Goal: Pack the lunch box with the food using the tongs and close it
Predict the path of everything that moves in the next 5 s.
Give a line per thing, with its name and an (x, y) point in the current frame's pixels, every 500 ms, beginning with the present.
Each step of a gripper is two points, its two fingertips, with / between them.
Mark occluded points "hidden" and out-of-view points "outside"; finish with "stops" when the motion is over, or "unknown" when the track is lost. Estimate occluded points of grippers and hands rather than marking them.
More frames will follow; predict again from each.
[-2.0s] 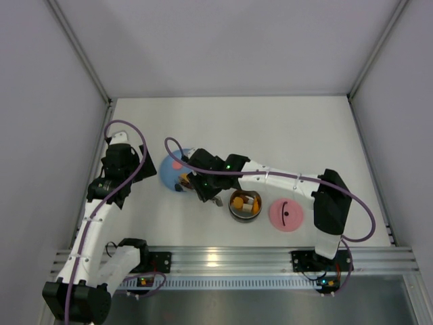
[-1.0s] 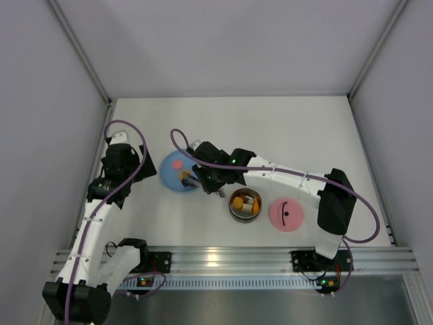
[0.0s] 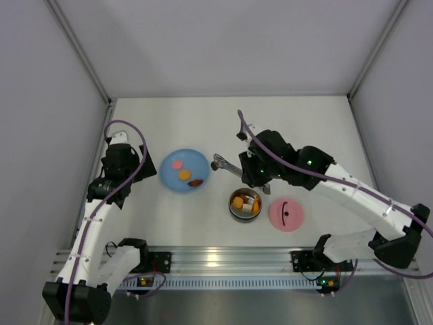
metal tongs: (240, 174) (274, 200) (277, 203) (268, 191) (223, 172) (208, 171) (197, 175) (196, 177) stops
dark brown round food piece: (214, 166) (249, 191) (248, 195) stops
right gripper: (246, 182)/(251, 173) (279, 208)/(284, 199) (280, 212)/(286, 202) (272, 202)/(280, 189) (227, 181)/(231, 168) (210, 179)/(214, 167) (199, 183)/(203, 172) (197, 185)/(202, 174) (196, 189)/(202, 176) (196, 190)/(203, 178) (198, 190)/(204, 179)

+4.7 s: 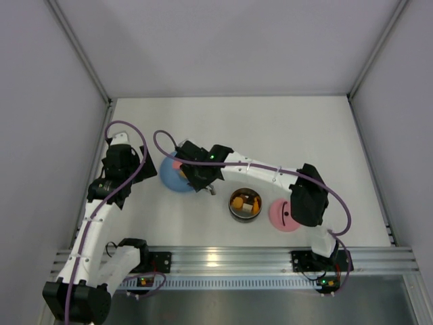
metal tongs: (196, 181) (198, 179) (208, 169) (262, 194) (272, 205) (272, 207) (271, 209) (253, 197) (219, 175) (207, 179) (208, 182)
orange round cracker: (185, 173) (187, 172) (193, 159) (242, 179) (253, 192) (250, 194) (245, 195) (241, 197) stops
right gripper: (197, 190)/(203, 179) (200, 189)/(205, 178) (212, 181)/(219, 169) (266, 205)/(274, 195) (275, 216)/(283, 205) (274, 218)/(283, 206) (273, 220)/(282, 205) (256, 209)/(264, 193) (224, 188)/(230, 172) (211, 192)/(216, 176) (212, 192)/(216, 177)

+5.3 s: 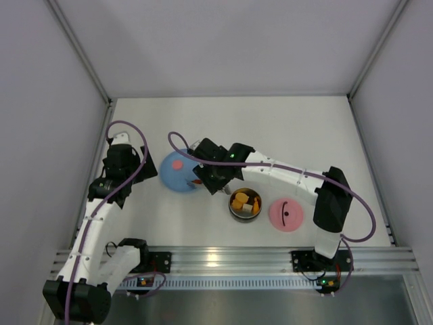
metal tongs: (208, 183) (208, 184) (210, 187) (206, 181) (208, 172) (255, 179) (274, 201) (274, 206) (271, 205) (253, 192) (220, 176)
reddish-brown meat piece: (196, 182) (196, 182) (195, 179) (194, 177) (192, 165) (233, 164) (253, 188) (254, 194) (250, 207) (248, 213) (248, 213)
right gripper: (212, 193)/(216, 178) (212, 194)/(216, 179) (212, 194)/(216, 183) (210, 188)/(214, 179) (212, 180)/(217, 171) (260, 191)/(267, 181) (279, 212)/(285, 202) (277, 215)/(284, 206) (274, 215)/(281, 202) (256, 203)/(263, 188) (222, 187)/(228, 173)

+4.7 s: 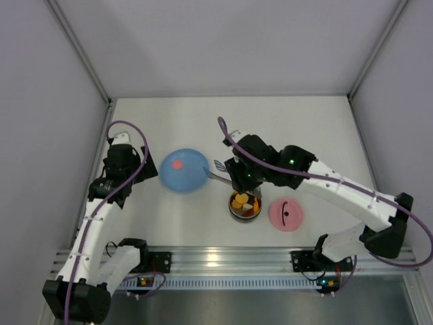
metal tongs: (233, 179) (208, 173) (192, 170) (191, 173) (191, 173) (196, 169) (219, 175) (253, 193) (266, 206) (269, 206) (271, 191)
pink round ham slice: (177, 165) (177, 165) (177, 165) (177, 165) (178, 163) (185, 162) (204, 165) (233, 180) (246, 195) (246, 199) (244, 201)
right gripper: (237, 190)/(242, 175) (209, 184)/(215, 170) (191, 180)/(199, 168) (189, 181)/(199, 171) (190, 181)/(198, 172) (198, 178)/(205, 168) (223, 185)/(230, 174) (258, 203)/(264, 192) (270, 216)/(277, 205) (272, 216)/(278, 204) (272, 202)/(281, 190)

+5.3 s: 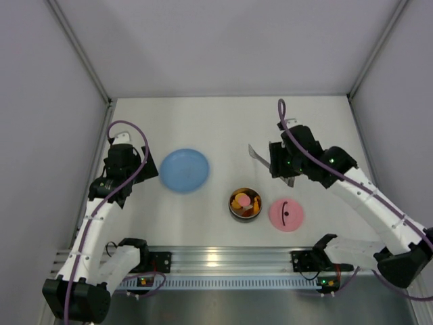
metal tongs: (274, 163) (267, 139) (261, 140) (258, 147) stops
pink lunch box lid: (286, 215) (286, 215) (286, 215) (286, 215) (286, 215) (286, 215) (286, 210) (286, 198) (259, 189) (247, 197) (246, 203)
right gripper: (273, 175)/(286, 168) (265, 145)/(277, 142) (257, 146)/(271, 144) (257, 142)/(278, 142) (280, 183)/(295, 184) (282, 205)/(290, 207) (283, 209)/(288, 210) (287, 199)/(292, 202) (261, 191)/(265, 192) (244, 198)/(248, 196) (241, 204)/(245, 201)

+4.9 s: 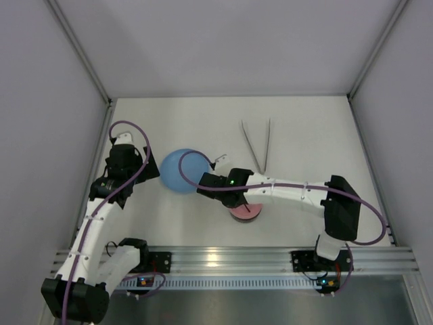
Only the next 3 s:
right gripper: (242, 204)/(245, 200) (241, 206)/(244, 202) (240, 206)/(244, 203) (241, 209)/(246, 205) (242, 210)/(250, 206) (242, 210)/(255, 205) (245, 204)/(261, 200)

